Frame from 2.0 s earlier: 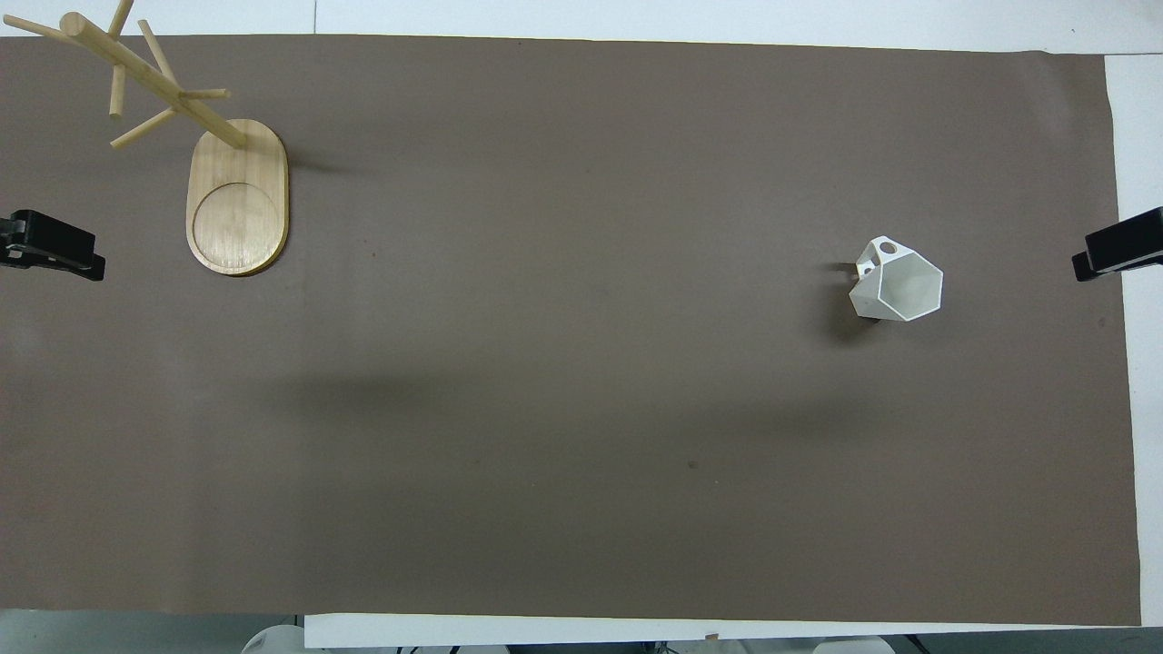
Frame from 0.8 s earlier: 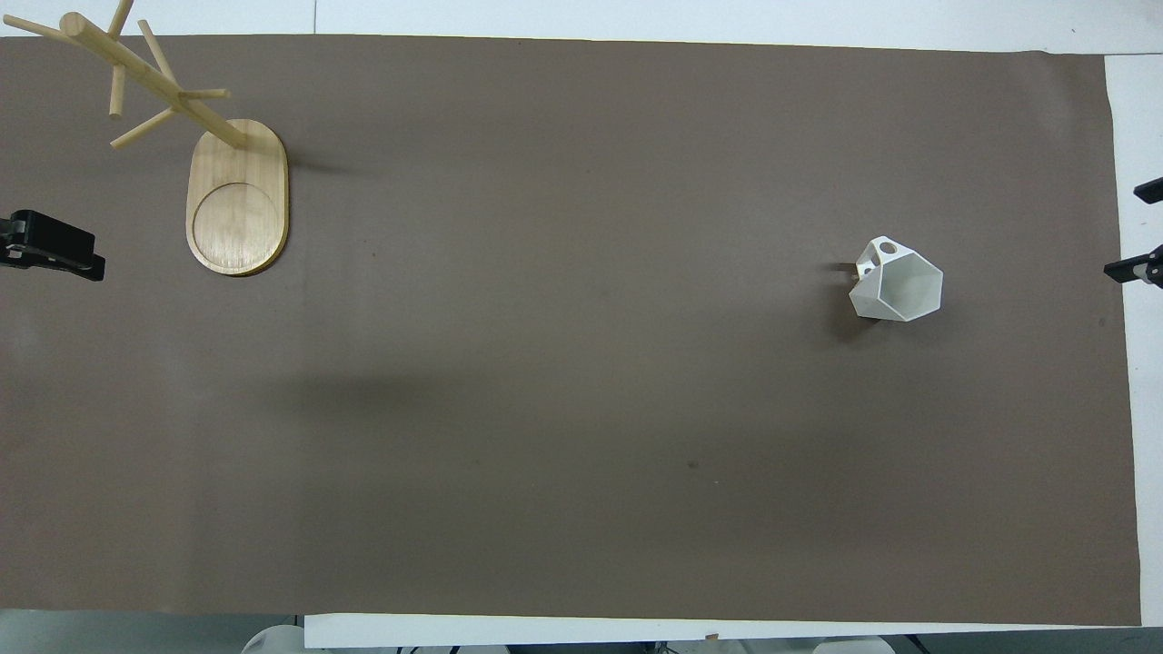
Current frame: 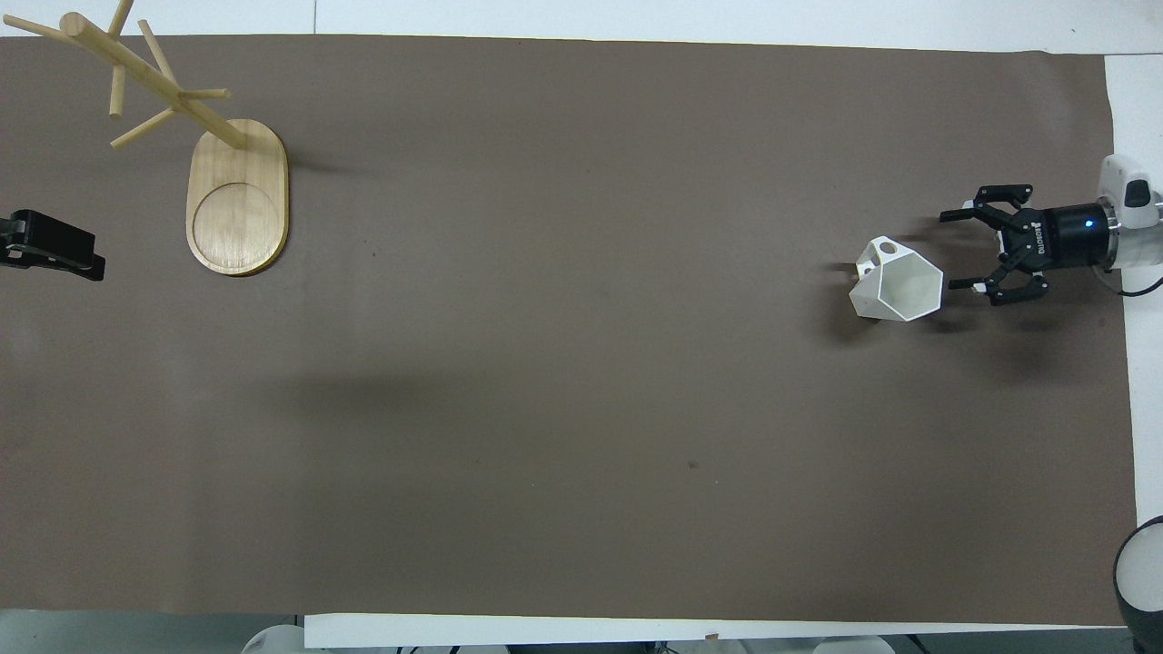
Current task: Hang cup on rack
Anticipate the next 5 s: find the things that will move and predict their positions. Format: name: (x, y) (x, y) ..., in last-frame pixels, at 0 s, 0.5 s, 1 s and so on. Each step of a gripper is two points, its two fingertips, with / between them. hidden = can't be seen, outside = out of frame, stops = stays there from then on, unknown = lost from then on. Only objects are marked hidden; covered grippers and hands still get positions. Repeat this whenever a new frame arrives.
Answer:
white faceted cup: (898, 282) (898, 282) (898, 282) (896, 283) (891, 287) (851, 277) (761, 243) (560, 228) (476, 238) (452, 249) (442, 253)
robot's left gripper: (88, 267)/outside (88, 267)/outside (89, 268)/outside (117, 269)/(18, 268) (123, 270)/(24, 268) (122, 270)/(23, 268) (133, 276)/(35, 280) (251, 260)/(156, 276) (385, 238)/(310, 274) (439, 233)/(380, 268) (430, 250)/(378, 284)
robot's right gripper: (945, 216)/(954, 278) (905, 247)/(915, 311) (892, 256)/(903, 320) (872, 270)/(884, 333) (861, 271)/(874, 334) (833, 278)/(846, 329) (719, 231)/(733, 287) (527, 219)/(531, 278) (463, 226)/(459, 287) (433, 235)/(424, 296) (436, 232)/(426, 293)

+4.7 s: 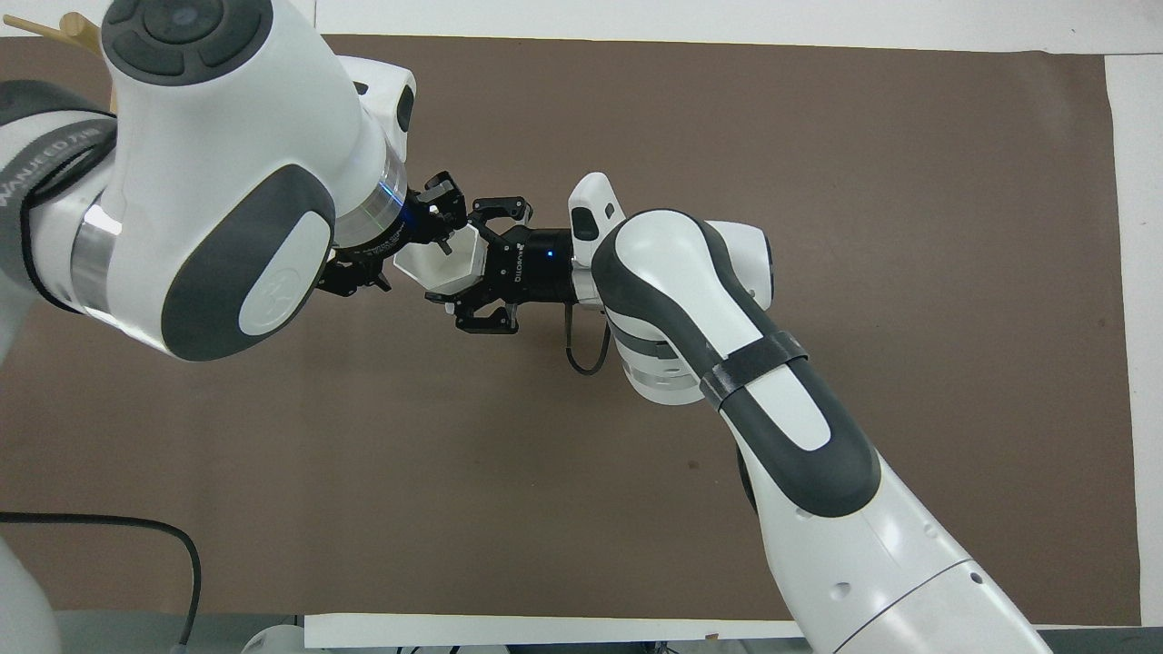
white faceted cup: (442, 254) (442, 253) (447, 244) (439, 226) (393, 193) (327, 165) (310, 184) (307, 192) (310, 162) (270, 123) (255, 121)
robot's left gripper: (437, 243)/(381, 277) (422, 261)/(389, 283) (418, 263)/(410, 269) (415, 250)/(412, 252) (362, 206)/(360, 207) (275, 185)/(273, 187) (274, 209)/(272, 211) (283, 219)/(281, 220) (281, 184)/(279, 186) (242, 147)/(241, 148) (237, 147)/(235, 149)
robot's right gripper: (435, 234)/(425, 294) (436, 232)/(426, 293) (440, 227)/(428, 287) (456, 198)/(440, 276) (646, 186)/(646, 265) (911, 180)/(902, 254) (1137, 184)/(1084, 265) (1150, 271)/(1053, 301) outside/(1076, 299) outside/(1068, 298) outside/(1065, 300)

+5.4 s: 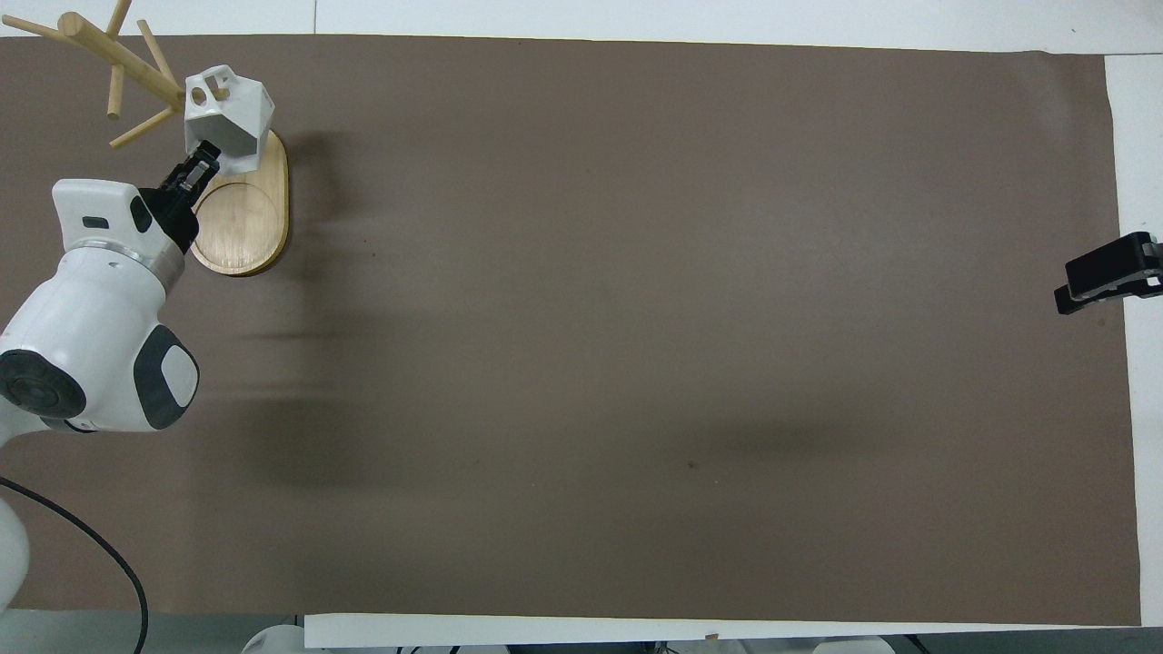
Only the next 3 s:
robot's left gripper: (203, 145)/(201, 146) (178, 138)/(169, 152) (209, 194)/(186, 224) (167, 238)/(120, 289) (100, 226)/(19, 268) (47, 248)/outside (70, 264)/outside

